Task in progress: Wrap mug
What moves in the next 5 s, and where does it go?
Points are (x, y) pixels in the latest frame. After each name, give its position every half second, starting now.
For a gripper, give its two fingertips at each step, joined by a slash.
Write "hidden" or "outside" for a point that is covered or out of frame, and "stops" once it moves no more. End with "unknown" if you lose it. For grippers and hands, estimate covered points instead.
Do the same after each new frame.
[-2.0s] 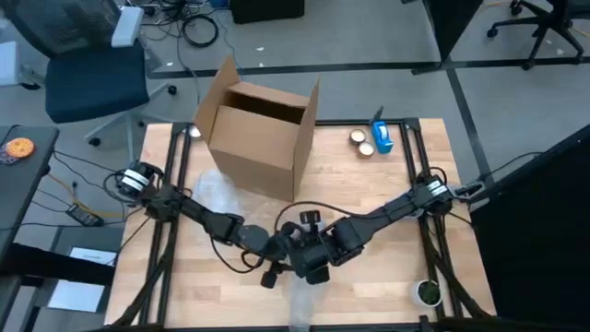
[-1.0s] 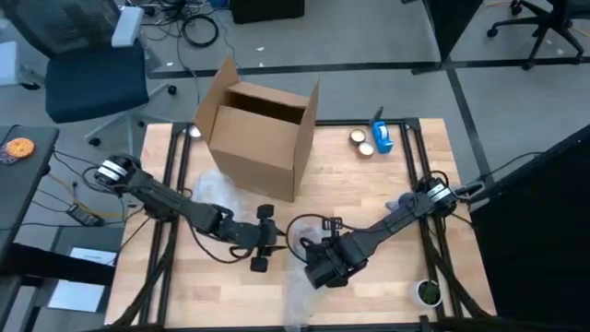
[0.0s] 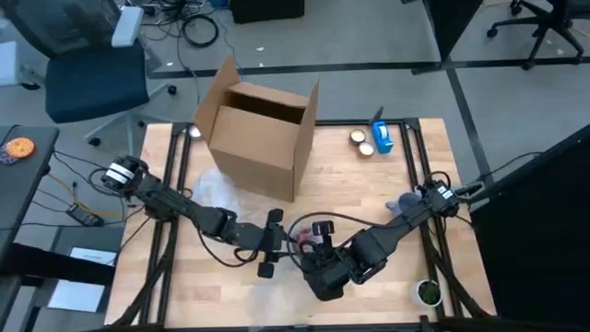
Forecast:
left gripper: (298, 242)/(296, 255) (294, 240)/(292, 253) (260, 241)/(259, 255) (227, 242)/(225, 256) (229, 244)/(227, 258) (240, 253)/(237, 267) (259, 253)/(258, 264) (274, 261)/(272, 265) stops
right gripper: (301, 263)/(301, 267) (291, 262)/(293, 267) (289, 267)/(290, 272) (287, 272)/(288, 277) (285, 270)/(286, 275) (285, 270)/(286, 275) (285, 267)/(286, 272) (285, 256)/(287, 260) (280, 253)/(282, 257) stops

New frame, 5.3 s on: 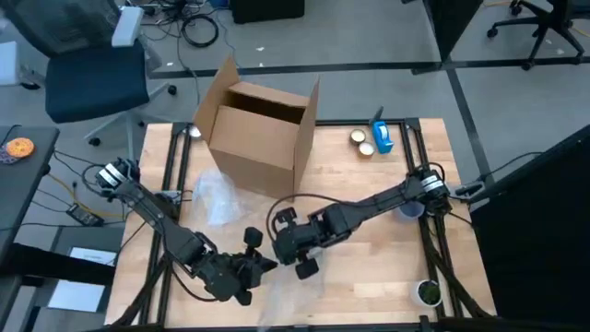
clear bubble wrap sheet: (292, 271) (291, 272) (291, 271) (292, 268) (290, 266) (287, 267) (289, 265) (292, 263) (301, 260) (304, 260) (305, 259)
left gripper: (278, 264)/(277, 266) (277, 269)/(277, 272) (278, 273)/(277, 276) (279, 272)/(278, 275) (275, 271)/(274, 273) (245, 264)/(244, 269) (251, 264)/(250, 270) (268, 267)/(267, 271) (285, 258)/(285, 263) (291, 253)/(291, 259) (292, 254)/(292, 258)
right gripper: (279, 251)/(282, 256) (280, 255)/(287, 265) (279, 252)/(289, 269) (277, 245)/(285, 263) (277, 243)/(284, 260) (280, 244)/(287, 260) (283, 246)/(290, 260) (286, 247)/(292, 261) (289, 248)/(297, 263) (293, 250)/(300, 265) (294, 250)/(302, 266)

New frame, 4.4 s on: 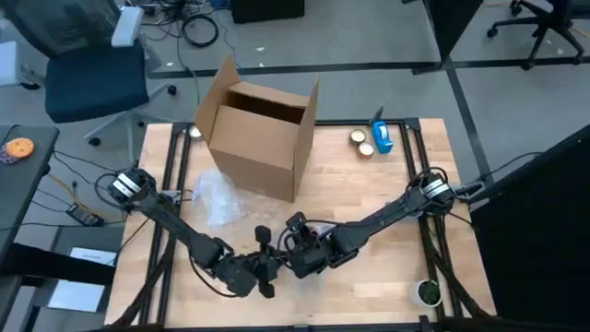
left gripper: (290, 254)/(291, 259) (291, 253)/(291, 257) (293, 256)/(293, 259) (296, 250)/(297, 253) (297, 244)/(298, 248) (300, 234)/(301, 238) (303, 223)/(304, 226) (300, 221)/(301, 225) (280, 231)/(281, 236) (251, 239)/(252, 245) (241, 226)/(244, 236)
right gripper: (292, 250)/(300, 265) (294, 251)/(301, 267) (295, 247)/(302, 264) (295, 244)/(302, 261) (297, 240)/(303, 258) (306, 245)/(310, 263) (310, 252)/(312, 269) (300, 246)/(303, 260) (296, 240)/(298, 250) stops

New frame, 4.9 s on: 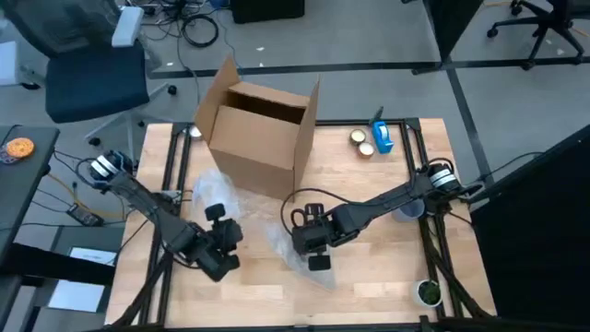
left gripper: (240, 227)/(242, 237) (248, 222)/(250, 234) (257, 218)/(257, 230) (251, 225)/(248, 238) (249, 241)/(244, 260) (253, 248)/(248, 274) (250, 246)/(245, 269) (232, 237)/(228, 256) (237, 242)/(238, 258) (237, 250)/(238, 262) (235, 260)/(234, 267)

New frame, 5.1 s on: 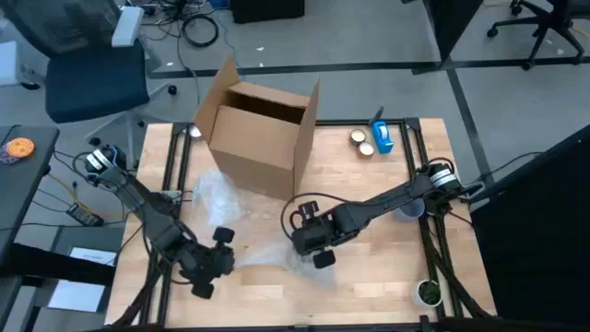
clear bubble wrap sheet: (290, 257) (289, 257) (286, 261) (277, 267) (275, 269) (275, 269) (275, 269) (277, 269) (283, 265) (289, 261) (293, 256)
left gripper: (235, 262)/(233, 268) (230, 256)/(229, 261) (219, 255)/(218, 264) (227, 279)/(232, 291) (242, 296)/(250, 310) (260, 307)/(270, 322) (273, 319)/(271, 329) (279, 312)/(279, 315) (286, 294)/(286, 298) (293, 276)/(292, 280) (294, 262)/(293, 266)
right gripper: (295, 240)/(298, 250) (295, 241)/(298, 251) (291, 241)/(295, 255) (296, 257)/(300, 275) (298, 262)/(300, 278) (298, 264)/(297, 276) (300, 277)/(298, 286) (295, 287)/(294, 296) (297, 282)/(296, 295) (300, 277)/(299, 294) (302, 271)/(302, 289)

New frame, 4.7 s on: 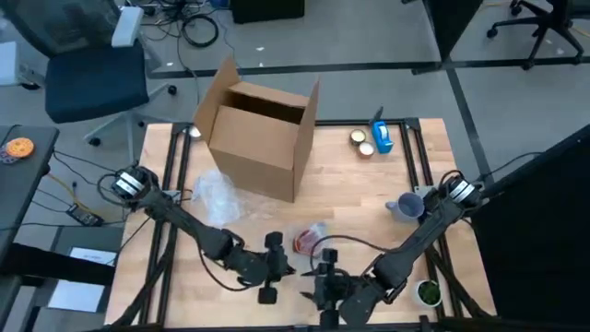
left gripper: (296, 269)/(295, 273) (293, 258)/(292, 261) (291, 246)/(290, 249) (290, 247)/(289, 250) (284, 250)/(283, 254) (264, 250)/(263, 256) (245, 261)/(246, 272) (244, 265)/(247, 278) (247, 268)/(251, 280) (248, 267)/(252, 280) (236, 257)/(238, 267)
right gripper: (301, 275)/(300, 293) (303, 269)/(304, 287) (306, 262)/(309, 280) (299, 248)/(304, 266) (293, 241)/(298, 259) (288, 235)/(293, 252) (285, 231)/(292, 249) (288, 241)/(293, 258) (293, 255)/(295, 270) (297, 266)/(298, 281) (303, 268)/(305, 284)

